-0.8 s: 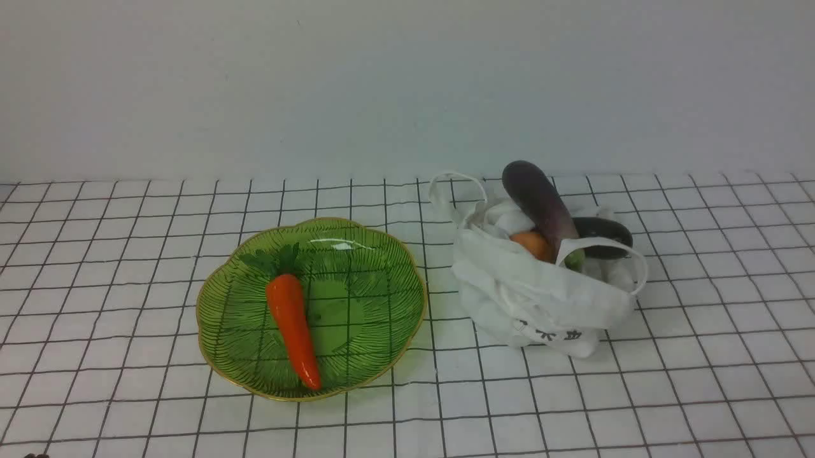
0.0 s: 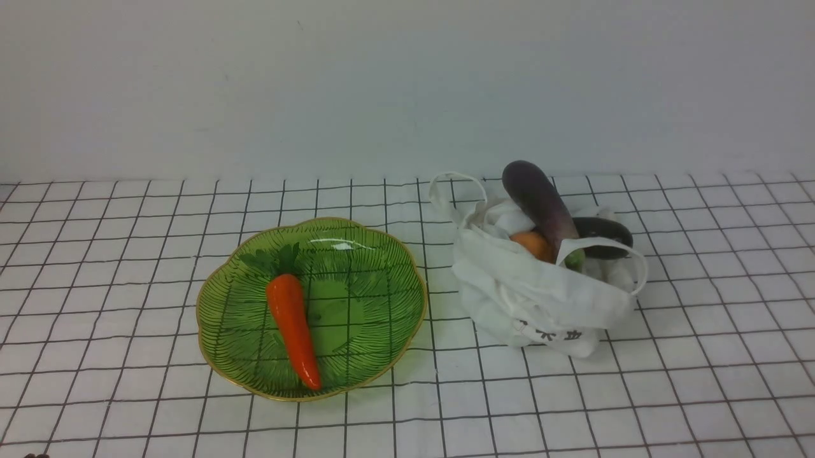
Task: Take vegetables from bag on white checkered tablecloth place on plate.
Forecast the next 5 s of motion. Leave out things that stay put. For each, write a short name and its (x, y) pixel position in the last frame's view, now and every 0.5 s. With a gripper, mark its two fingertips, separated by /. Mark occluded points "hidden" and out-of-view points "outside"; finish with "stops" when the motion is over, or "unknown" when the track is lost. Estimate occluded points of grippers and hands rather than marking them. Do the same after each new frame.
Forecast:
long purple eggplant with green stem: (542, 211) (542, 211) (542, 211) (542, 211) (542, 211) (540, 211) (541, 162) (455, 159) (377, 241) (358, 303) (363, 302)
robot's right gripper: outside outside outside (748, 251)/(748, 251) (586, 177)/(594, 174) (525, 212)/(571, 201) (531, 169)/(558, 164) (477, 80)/(507, 79) (351, 288)/(379, 279) (327, 282)/(374, 274) (412, 86)/(437, 77)

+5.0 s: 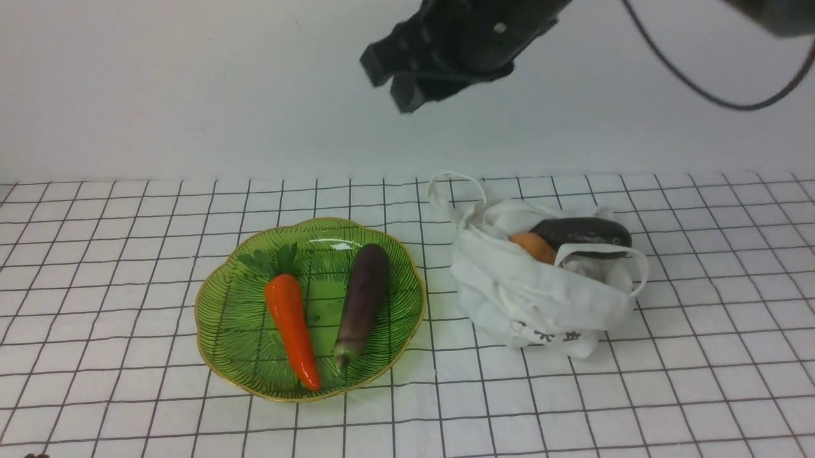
long purple eggplant with green stem: (363, 302) (323, 313) (338, 307) (349, 302) stops
robot's right gripper: (412, 86)/(437, 77) (689, 19)/(689, 19) outside outside outside outside outside stops

